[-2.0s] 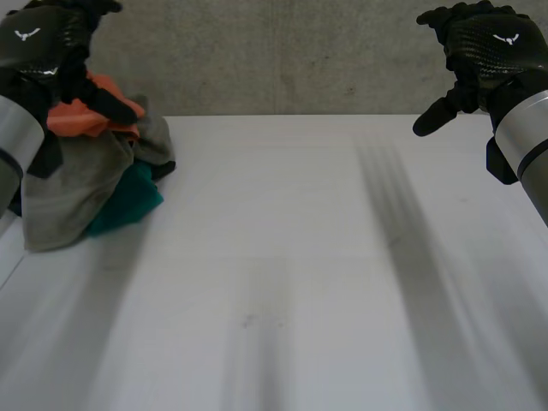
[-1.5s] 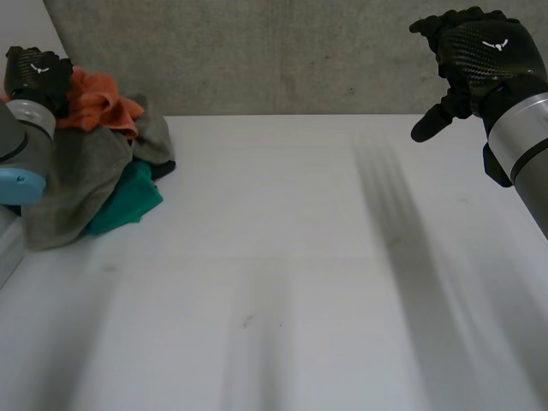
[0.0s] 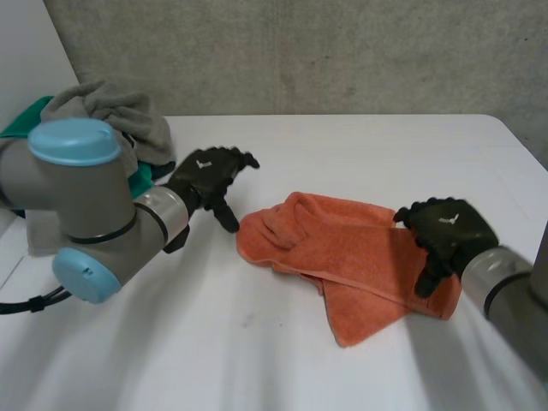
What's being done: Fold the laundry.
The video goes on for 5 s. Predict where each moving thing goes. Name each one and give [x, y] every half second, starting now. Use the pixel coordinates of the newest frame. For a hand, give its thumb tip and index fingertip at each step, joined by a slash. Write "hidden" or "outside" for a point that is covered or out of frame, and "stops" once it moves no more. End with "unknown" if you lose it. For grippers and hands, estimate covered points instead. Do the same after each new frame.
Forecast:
orange towel: [351, 257] [347, 255] [360, 231] [385, 176] [387, 169] [386, 182] [344, 205] [314, 141] [311, 137] [306, 172] [293, 189]
left robot hand: [235, 229]/[257, 165] [248, 220]/[270, 190] [243, 229]/[268, 160] [296, 249]/[297, 184] [279, 274]/[290, 215] [245, 214]/[254, 179] [197, 151]/[202, 132] [167, 90]/[173, 71] [174, 126]/[179, 105] [180, 173]/[188, 150] [183, 196]/[193, 172]
right robot hand: [420, 294]/[396, 218] [406, 255]/[391, 221] [413, 159]/[399, 134] [426, 43]/[416, 15] [429, 31]/[419, 4] [475, 38]/[467, 9] [488, 123]/[478, 104] [481, 108]/[469, 91] [465, 149]/[450, 124] [458, 228]/[437, 187] [450, 251]/[428, 202]

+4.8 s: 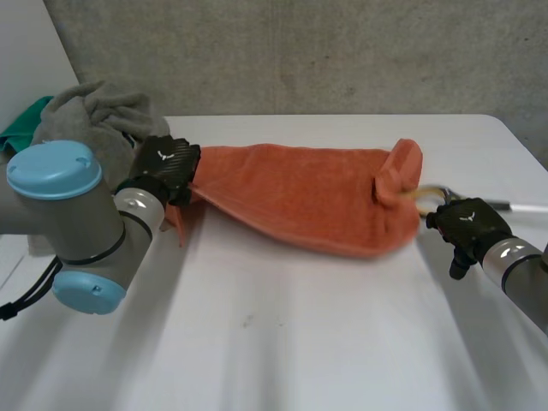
orange towel: [304, 193] [281, 186] [277, 188] [271, 196] [285, 186] [314, 166] [312, 126] [300, 132] [295, 204] [297, 203] [308, 212]
reacher tool with yellow jaws: [475, 205] [447, 172] [450, 182] hidden hidden hidden hidden hidden hidden hidden hidden
left robot hand: [183, 200]/[193, 176] [182, 191]/[192, 167] [176, 187]/[185, 164] [176, 195]/[186, 170] [160, 175]/[169, 149] [151, 134]/[160, 110] [159, 99]/[167, 75] [157, 164]/[168, 133] [154, 255]/[169, 215] [155, 251]/[163, 219] [171, 230]/[179, 204]
right robot hand: [455, 275]/[429, 224] [431, 224]/[409, 177] [367, 203]/[338, 155] [319, 198]/[292, 163] [394, 154]/[374, 134] [500, 108]/[485, 89] [487, 98]/[474, 76] [462, 157]/[449, 132] [450, 244]/[436, 222] [458, 245]/[446, 224] [464, 234]/[451, 210]

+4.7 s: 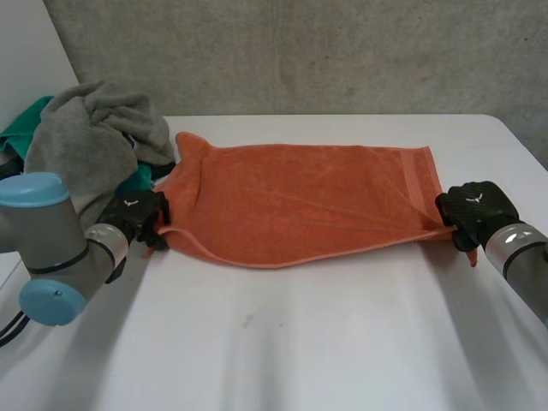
orange towel: [298, 202] [315, 218] [332, 233] [336, 241] [337, 241] [359, 242] [331, 247] [300, 247] [293, 247] [288, 254] [288, 256]
left robot hand: [163, 247]/[167, 222] [177, 219]/[187, 191] [191, 192]/[208, 161] [187, 187]/[215, 134] [184, 208]/[217, 139] [171, 214]/[202, 138] [177, 213]/[208, 134] [199, 212]/[232, 132] [210, 204]/[241, 121] [248, 234]/[267, 157] [255, 273]/[268, 203]
right robot hand: [459, 245]/[447, 223] [468, 227]/[454, 201] [476, 209]/[461, 179] [502, 239]/[477, 185] [526, 274]/[507, 236] [484, 225]/[458, 194] [369, 220]/[323, 168] [317, 241]/[270, 188] [310, 249]/[269, 196] [321, 264]/[289, 196] [340, 272]/[323, 206]

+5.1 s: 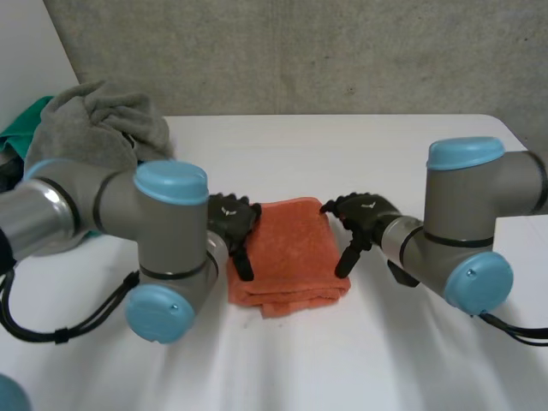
orange towel: [288, 256] [286, 256] [289, 235] [455, 170] [498, 170] stops
gray towel: [91, 161] [91, 161] [91, 161] [91, 161] [92, 156] [94, 143] [96, 130] [179, 182] [263, 233] [312, 258] [310, 243]
reacher tool with yellow jaws: hidden hidden hidden hidden hidden hidden hidden hidden hidden [463, 215] [509, 124]
left robot hand: [247, 277]/[259, 208] [292, 218]/[355, 136] [304, 223]/[372, 140] [314, 215]/[387, 125] [284, 192]/[347, 110] [194, 138]/[230, 76] [104, 84]/[112, 41] [169, 173]/[180, 123] [234, 262]/[249, 205] [267, 308]/[286, 244] [253, 290]/[277, 218]
right robot hand: [340, 274]/[323, 210] [336, 306]/[325, 230] [341, 241]/[329, 205] [493, 180]/[497, 152] [524, 196]/[528, 164] [493, 218]/[479, 163] [462, 241]/[430, 162] [431, 252]/[403, 191] [399, 263]/[376, 220] [386, 266]/[362, 225] [401, 256]/[364, 192]

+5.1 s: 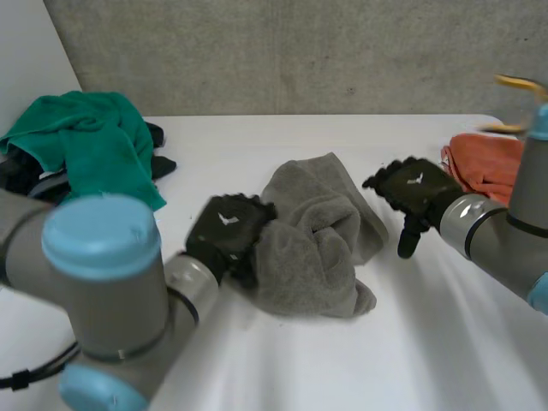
gray towel: [310, 240] [303, 224] [295, 184] [299, 213] [303, 242] [290, 229] [273, 205] [256, 180] [281, 193] [316, 215] [328, 226]
reacher tool with yellow jaws: [518, 106] hidden hidden hidden [462, 241] hidden hidden hidden hidden hidden hidden
left robot hand: [250, 286]/[275, 212] [283, 280]/[315, 208] [238, 167]/[259, 107] [240, 221]/[270, 160] [243, 276]/[282, 214] [220, 245]/[255, 183] [191, 192]/[218, 131] [162, 139]/[181, 79] [160, 152]/[175, 102] [164, 182]/[177, 143] [165, 193]/[177, 159]
right robot hand: [404, 254]/[365, 185] [405, 227]/[381, 181] [447, 135]/[432, 110] [431, 187]/[408, 149] [416, 240]/[383, 188] [381, 226]/[348, 178] [342, 197]/[312, 155] [303, 167]/[275, 133] [350, 189]/[322, 140] [418, 224]/[390, 155] [448, 253]/[422, 188]

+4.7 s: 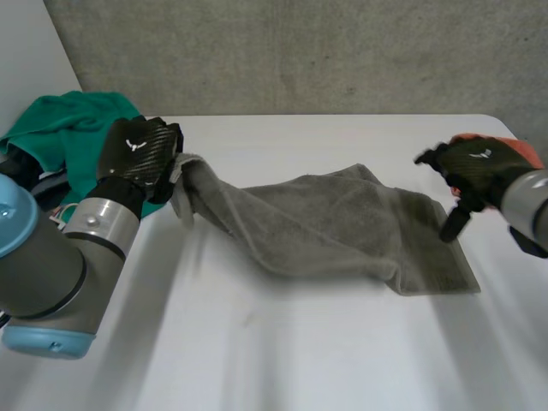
gray towel: [330, 224] [327, 228] [324, 231] [317, 210] [319, 212] [326, 158] [311, 108] [298, 210] [304, 211] [318, 215] [330, 218]
left robot hand: [166, 193]/[178, 159] [164, 193]/[177, 158] [161, 193]/[176, 158] [150, 180]/[164, 143] [149, 176]/[163, 142] [146, 140]/[157, 101] [130, 142]/[146, 85] [147, 252]/[178, 186] [167, 238]/[181, 209] [153, 186]/[166, 162] [141, 144]/[154, 125]
right robot hand: [445, 238]/[417, 161] [449, 264]/[426, 207] [453, 289]/[434, 253] [492, 217]/[477, 188] [513, 176]/[497, 152] [511, 135]/[497, 111] [486, 136]/[478, 112] [446, 241]/[435, 219] [444, 244]/[433, 223] [491, 194]/[477, 173] [528, 154]/[511, 133]

